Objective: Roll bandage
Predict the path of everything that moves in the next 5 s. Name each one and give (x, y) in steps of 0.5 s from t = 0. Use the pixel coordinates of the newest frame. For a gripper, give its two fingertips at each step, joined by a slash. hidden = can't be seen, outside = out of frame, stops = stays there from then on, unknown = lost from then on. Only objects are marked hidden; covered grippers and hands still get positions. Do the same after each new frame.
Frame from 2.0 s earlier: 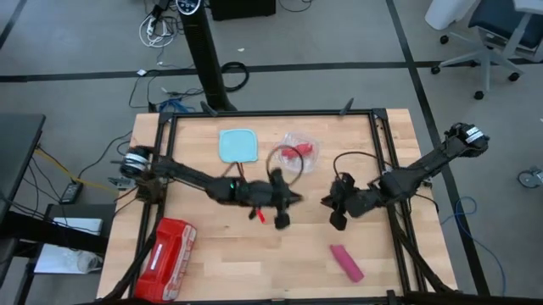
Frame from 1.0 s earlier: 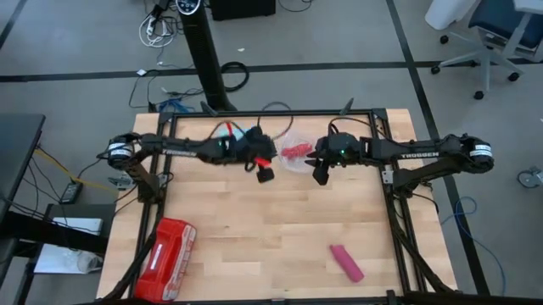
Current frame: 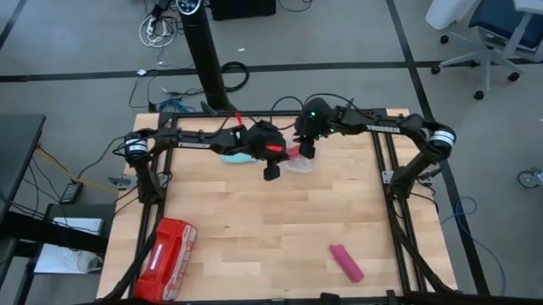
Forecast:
robot's left gripper: (288, 157)/(289, 159) (286, 161)/(286, 163) (282, 154)/(283, 156) (277, 152)/(278, 154) (276, 153)/(277, 155) (275, 154)/(275, 156) (272, 155)/(273, 157) (272, 155)/(272, 157) (272, 155)/(273, 157) (272, 155)/(273, 157) (277, 155)/(277, 157)
robot's right gripper: (294, 140)/(295, 135) (292, 137)/(291, 131) (288, 134)/(288, 128) (289, 133)/(288, 127) (288, 137)/(287, 131) (288, 140)/(286, 135) (290, 143)/(287, 138) (292, 146)/(289, 142) (289, 146)/(286, 142) (292, 146)/(292, 146) (297, 135)/(297, 135)

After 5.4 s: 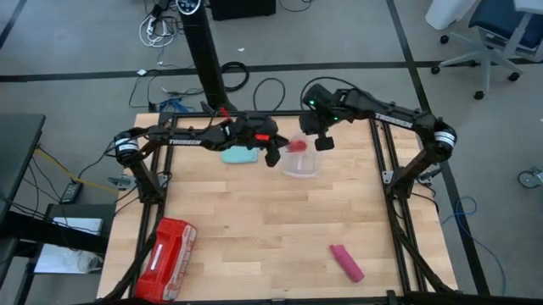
plastic bag with red bandage: (296, 142) (297, 147) (299, 148) (298, 150) (298, 152) (299, 154) (300, 154) (300, 153) (300, 153) (300, 153) (296, 141)
robot's left gripper: (288, 141)/(289, 143) (290, 131)/(292, 137) (289, 139)/(290, 148) (288, 136)/(289, 145) (285, 140)/(286, 149) (293, 156)/(293, 164) (286, 160)/(287, 167) (285, 163)/(286, 170) (285, 162)/(286, 169) (291, 150)/(292, 158) (286, 131)/(288, 140)
robot's right gripper: (307, 130)/(307, 130) (307, 136)/(307, 136) (301, 137)/(301, 137) (300, 139)/(300, 139) (307, 139)/(307, 136) (316, 121)/(318, 115) (317, 129)/(318, 124) (317, 135)/(318, 131) (314, 136)/(315, 136) (315, 138)/(315, 137) (309, 136)/(309, 134)

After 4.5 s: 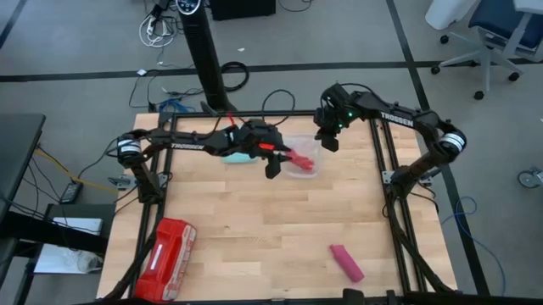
plastic bag with red bandage: (300, 153) (296, 141) (294, 162) (292, 178) (289, 189) (287, 195) stops
robot's left gripper: (291, 150)/(292, 158) (286, 131)/(288, 140) (288, 150)/(289, 158) (284, 172)/(284, 172) (281, 189)/(281, 189) (284, 191)/(284, 191) (281, 191)/(281, 192) (289, 185)/(289, 194) (293, 180)/(293, 188) (289, 184)/(289, 184) (288, 183)/(288, 183)
robot's right gripper: (315, 138)/(315, 137) (309, 136)/(309, 134) (306, 153)/(306, 151) (304, 175)/(304, 171) (307, 192)/(307, 186) (298, 196)/(298, 191) (298, 194)/(298, 194) (299, 193)/(299, 193) (297, 191)/(297, 191) (296, 191)/(296, 190) (295, 190)/(295, 185)

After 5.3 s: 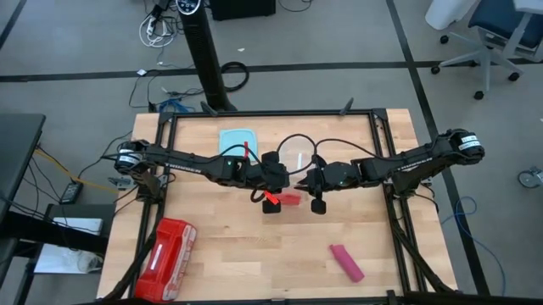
robot's left gripper: (289, 184)/(289, 184) (291, 183)/(291, 189) (294, 179)/(294, 187) (292, 182)/(292, 184) (291, 184)/(291, 184) (294, 181)/(294, 187) (295, 182)/(295, 187) (294, 184)/(294, 186) (285, 186)/(285, 187) (275, 190)/(275, 191) (264, 191)/(263, 192)

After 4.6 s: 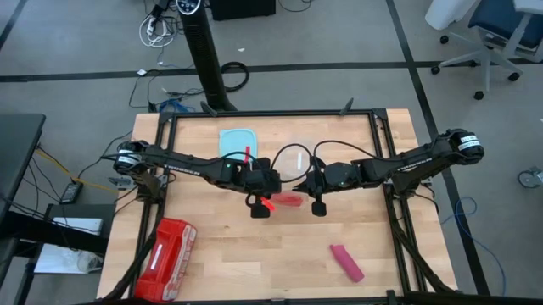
plastic bag with red bandage: (287, 197) (287, 198) (287, 199) (289, 199) (293, 201) (298, 204) (300, 210) (297, 213) (294, 213) stops
robot's left gripper: (273, 190)/(273, 191) (262, 191)/(262, 192) (261, 192)/(261, 194) (257, 190)/(257, 199) (264, 200)/(264, 208) (284, 219)/(285, 228) (270, 200)/(272, 208) (270, 207)/(272, 215) (267, 204)/(269, 212) (269, 204)/(271, 210) (269, 207)/(269, 208)
robot's right gripper: (293, 190)/(293, 190) (293, 193)/(293, 193) (293, 193)/(293, 193) (295, 194)/(295, 194) (303, 199)/(303, 199) (312, 202)/(312, 202) (310, 207)/(310, 207) (309, 207)/(309, 207) (307, 207)/(307, 207) (304, 208)/(304, 208) (300, 209)/(300, 209)

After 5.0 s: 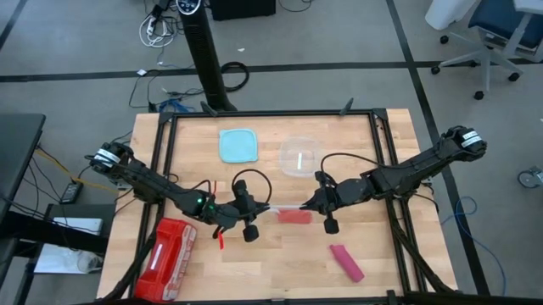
plastic bag with red bandage: (291, 213) (284, 210) stops
robot's left gripper: (269, 207)/(269, 208) (269, 204)/(269, 205) (272, 199)/(272, 200) (272, 200)/(272, 201) (271, 202)/(272, 203) (272, 201)/(272, 202) (276, 201)/(276, 202) (279, 200)/(280, 202) stops
robot's right gripper: (300, 209)/(300, 209) (304, 207)/(303, 200) (299, 211)/(297, 204) (288, 211)/(285, 200) (285, 212)/(282, 202) (289, 218)/(285, 208) (292, 212)/(287, 203) (296, 214)/(290, 205) (292, 210)/(288, 201) (285, 209)/(284, 199) (285, 207)/(284, 198)

